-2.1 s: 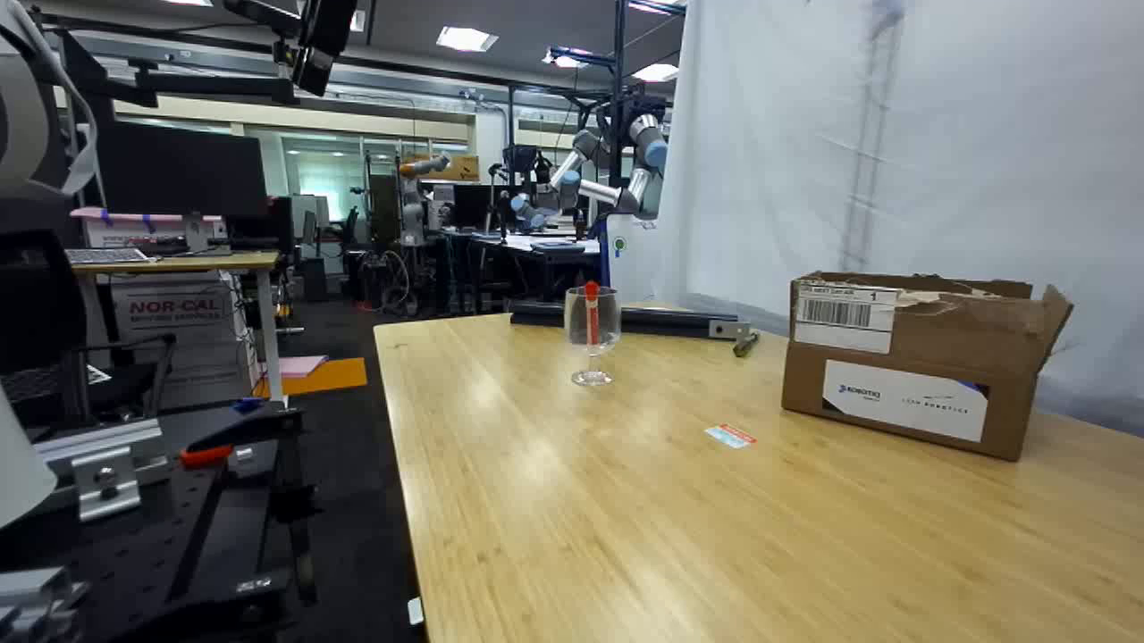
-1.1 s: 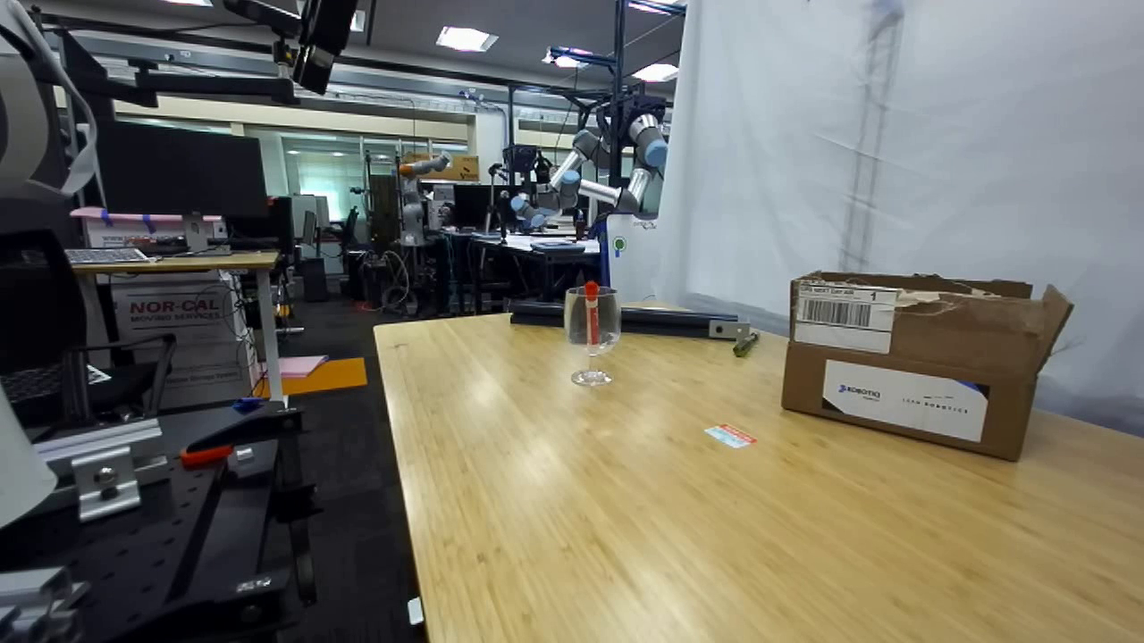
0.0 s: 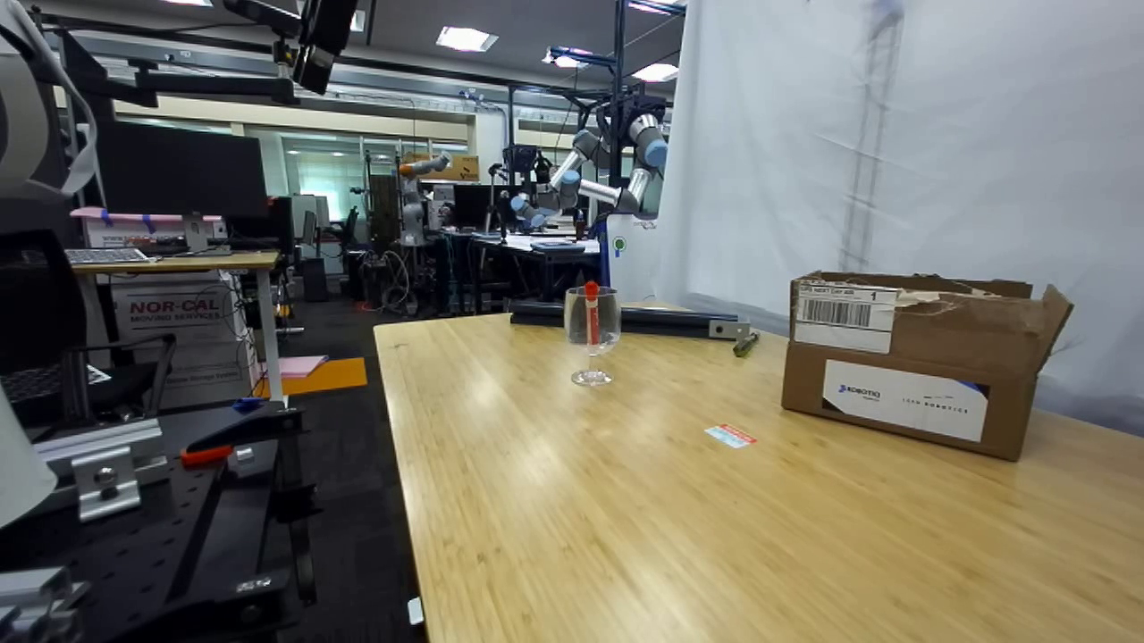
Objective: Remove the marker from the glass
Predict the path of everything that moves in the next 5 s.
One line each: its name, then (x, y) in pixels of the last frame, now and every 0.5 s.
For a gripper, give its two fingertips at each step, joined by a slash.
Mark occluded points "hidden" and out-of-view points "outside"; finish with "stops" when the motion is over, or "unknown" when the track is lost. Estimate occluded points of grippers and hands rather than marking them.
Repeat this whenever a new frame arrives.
gripper: (315, 91)/(304, 85) (315, 91)/(304, 85) (315, 91)/(304, 85) (315, 91)/(304, 85) (315, 91)/(304, 85) (315, 91)/(304, 85) (325, 91)/(311, 86) (410, 104)/(384, 104) (467, 134)/(432, 137) (503, 157)/(459, 165) (539, 175)/(490, 183)

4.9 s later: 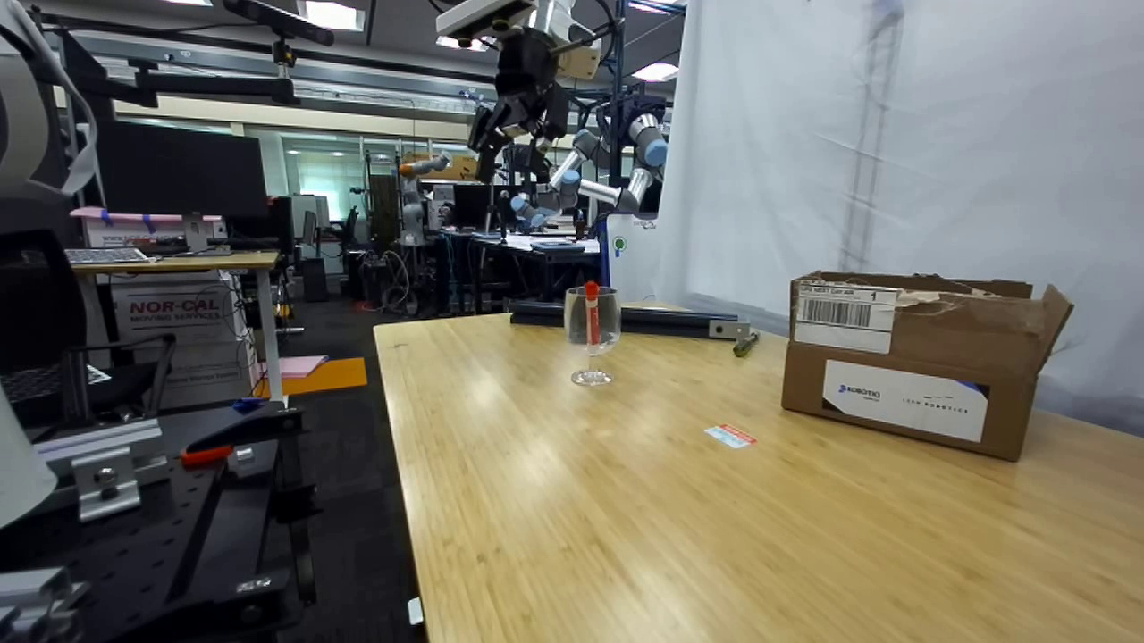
gripper: (534, 173)/(486, 181) (563, 193)/(512, 200) (582, 226)/(529, 231) (598, 252)/(544, 255) (612, 248)/(557, 252) (614, 263)/(558, 265) (614, 262)/(559, 265) (614, 263)/(558, 265) (607, 278)/(552, 279) (613, 282)/(556, 285) (623, 282)/(565, 287)

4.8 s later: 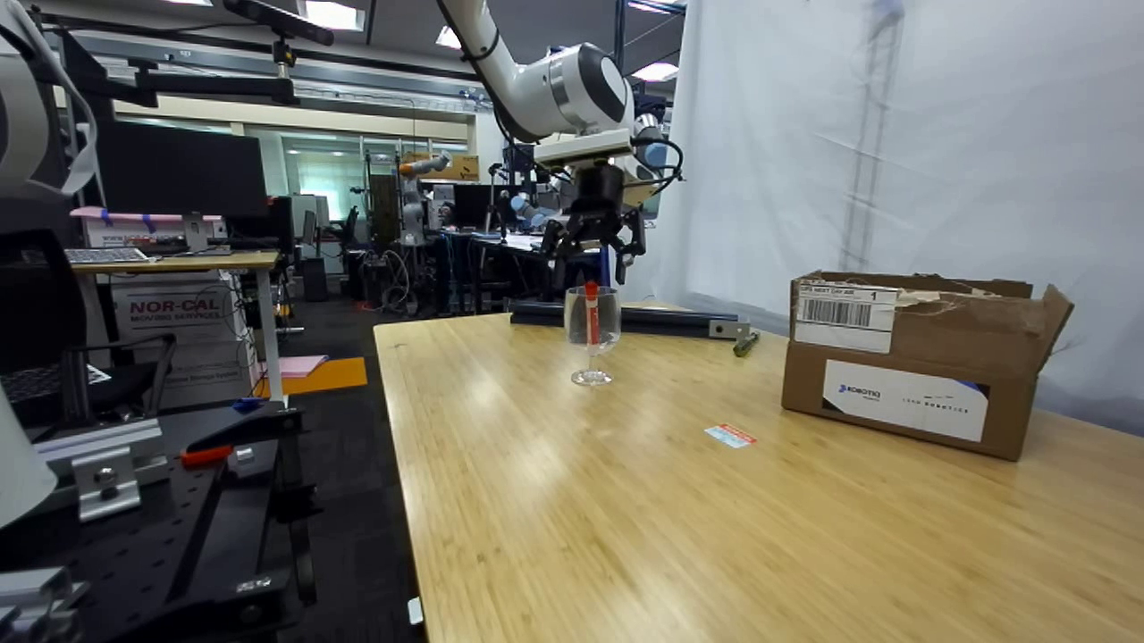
red marker: (592, 316) (593, 316) (604, 316) (615, 316) (616, 315) (625, 305) (619, 280) (622, 241) (650, 223) (673, 269) (680, 315)
clear stemmed glass: (592, 332) (593, 332) (605, 332) (617, 332) stops
gripper: (618, 282)/(560, 286) (629, 287)/(570, 291) (631, 287)/(580, 290) (619, 289)/(598, 291) (615, 290)/(603, 290) (627, 280)/(614, 281) (620, 254)/(607, 256) (617, 208)/(604, 211) (645, 183)/(631, 187) (672, 238)/(658, 241) (676, 295)/(661, 295)

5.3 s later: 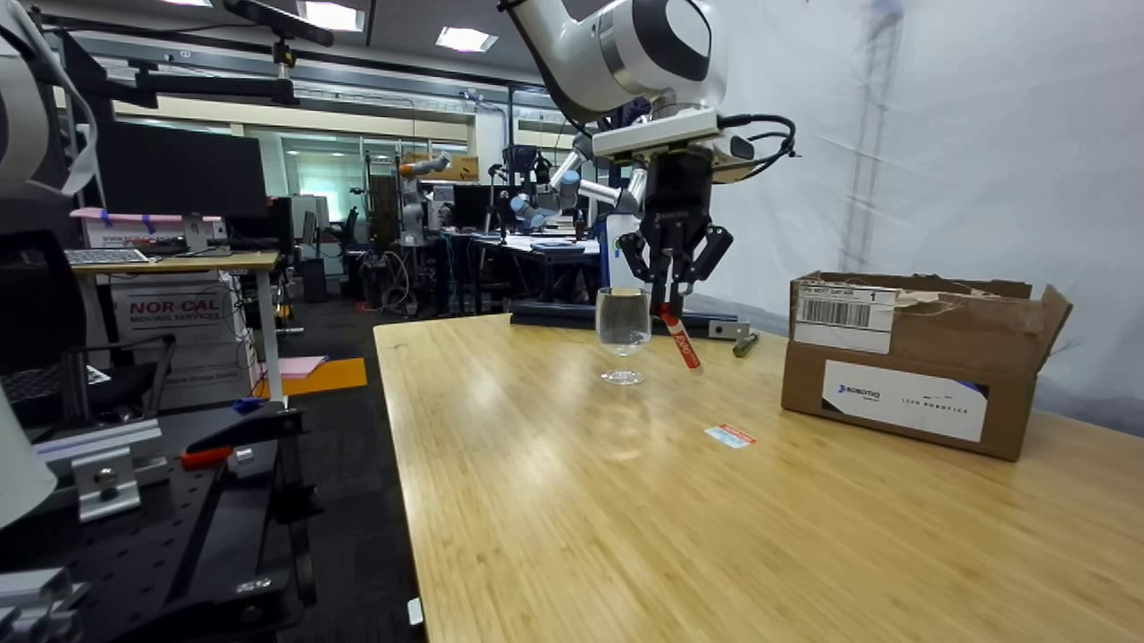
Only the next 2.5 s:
red marker: (681, 338) (684, 366) (688, 373) (689, 384) (687, 412) (688, 414)
gripper: (674, 317)/(660, 317) (673, 347)/(659, 345) (677, 358)/(663, 356) (680, 365)/(666, 363) (695, 362)/(652, 358) (708, 353)/(641, 348)

